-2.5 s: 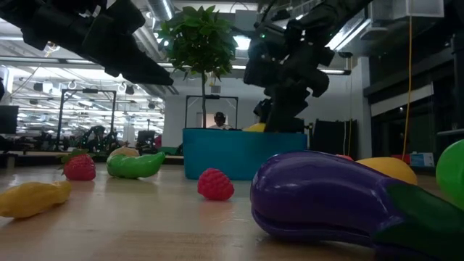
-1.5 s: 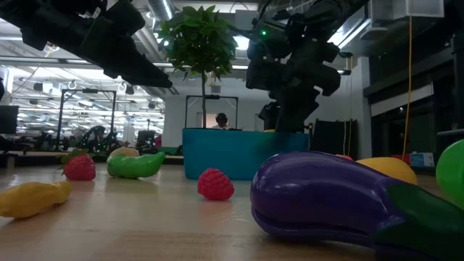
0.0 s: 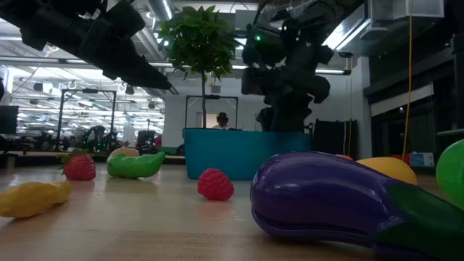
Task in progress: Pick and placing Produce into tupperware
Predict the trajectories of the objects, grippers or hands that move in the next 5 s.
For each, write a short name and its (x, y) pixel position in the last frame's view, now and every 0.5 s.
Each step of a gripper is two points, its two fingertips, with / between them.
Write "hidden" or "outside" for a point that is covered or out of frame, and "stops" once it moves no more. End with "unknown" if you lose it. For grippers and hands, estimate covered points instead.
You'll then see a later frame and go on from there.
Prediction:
robot's left gripper: (171, 87)/(166, 82) (171, 86)/(167, 80) (173, 77)/(169, 72) (164, 68)/(156, 59) (160, 76)/(152, 67) (161, 77)/(154, 69) (162, 79)/(157, 71) (162, 79)/(157, 71) (161, 82)/(156, 74) (161, 82)/(156, 75) (159, 87)/(154, 81)
robot's right gripper: (268, 149)/(261, 154) (260, 117)/(254, 126) (282, 77)/(273, 87) (326, 56)/(312, 68) (338, 76)/(326, 85) (335, 84)/(328, 94) (339, 101)/(335, 111) (332, 118)/(332, 124) (339, 125)/(337, 134) (339, 133)/(334, 140) (340, 155)/(335, 159)

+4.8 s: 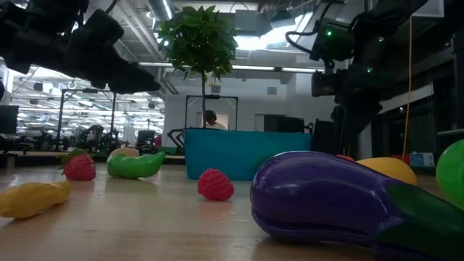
red-orange round toy fruit: (340, 166) (340, 166) hidden hidden hidden (334, 123) (345, 84) (361, 70) (372, 47) (374, 41) (362, 52)
robot's right gripper: (342, 148)/(336, 153) (339, 164)/(333, 167) (340, 177)/(335, 178) (339, 178)/(334, 178) (337, 176)/(333, 178) (328, 124)/(324, 130) (339, 71)/(334, 80) (358, 70)/(351, 80) (373, 40)/(359, 56) (377, 33)/(359, 51) (360, 49)/(346, 65)

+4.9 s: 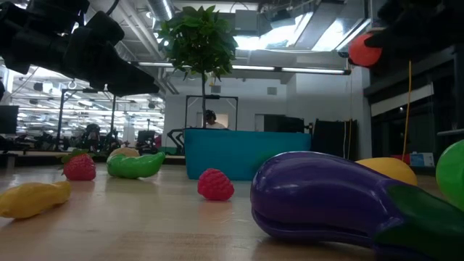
red-orange round toy fruit: (365, 50) (350, 62) (327, 64) (310, 68) (295, 74) (281, 79) (268, 98) (258, 102) (248, 112) (245, 132) (244, 133)
robot's left gripper: (159, 89)/(153, 82) (159, 89)/(153, 82) (158, 91)/(153, 84) (158, 91)/(153, 84) (156, 96)/(150, 91) (156, 97)/(150, 91) (156, 97)/(150, 91) (156, 97)/(150, 91) (156, 97)/(150, 92) (155, 100)/(148, 95) (154, 101)/(148, 96)
robot's right gripper: (364, 46)/(349, 62) (348, 58)/(335, 74) (327, 60)/(315, 75) (296, 66)/(286, 80) (289, 66)/(279, 80) (282, 80)/(272, 94) (267, 101)/(259, 111) (258, 105)/(250, 114) (248, 113)/(240, 121) (246, 138)/(240, 144) (246, 142)/(238, 146)

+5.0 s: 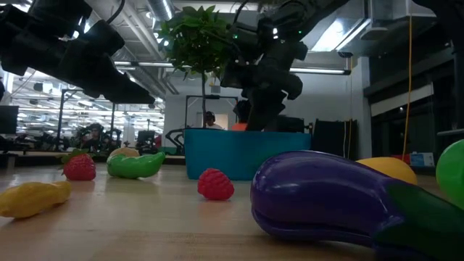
robot's left gripper: (154, 101)/(148, 96) (154, 101)/(148, 96) (154, 102)/(148, 96) (154, 102)/(147, 97) (154, 102)/(147, 97) (154, 102)/(147, 97) (153, 103)/(147, 98) (153, 103)/(147, 98) (153, 103)/(147, 98) (146, 82)/(135, 73) (138, 76)/(126, 67)
robot's right gripper: (246, 142)/(238, 146) (239, 143)/(232, 145) (240, 153)/(233, 153) (238, 154)/(231, 153) (236, 153)/(231, 153) (234, 153)/(230, 152) (235, 154)/(231, 153) (239, 154)/(234, 154) (244, 155)/(237, 155) (254, 138)/(246, 142) (255, 110)/(248, 118)

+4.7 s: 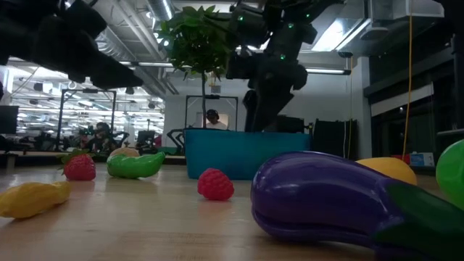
robot's left gripper: (142, 83)/(133, 75) (137, 77)/(126, 68) (138, 76)/(128, 66) (138, 77)/(130, 67) (133, 88)/(134, 83) (118, 110)/(119, 110) (120, 127)/(118, 130) (123, 140)/(117, 144) (127, 145)/(122, 148) (127, 161)/(121, 163) (130, 166)/(124, 168)
robot's right gripper: (255, 133)/(247, 138) (253, 101)/(246, 112) (297, 57)/(284, 74) (329, 63)/(310, 78) (327, 64)/(310, 80) (319, 71)/(308, 83) stops

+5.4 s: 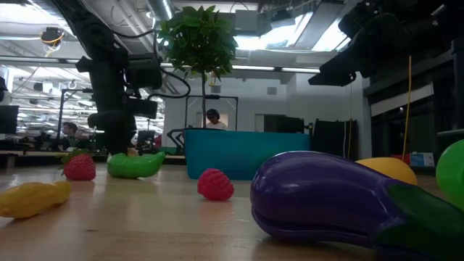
tan toy potato: (123, 159) (126, 151) (136, 88) (130, 46) (123, 24) (140, 35) (163, 55) (185, 70) (204, 73) (206, 85) (214, 83)
robot's left gripper: (127, 167)/(124, 168) (132, 156)/(130, 156) (143, 94)/(141, 89) (141, 49)/(137, 41) (137, 29)/(125, 16) (153, 40)/(148, 30) (172, 70)/(174, 65) (193, 78)/(196, 76) (210, 81)/(210, 78) (210, 95)/(209, 92) (223, 94)/(221, 88)

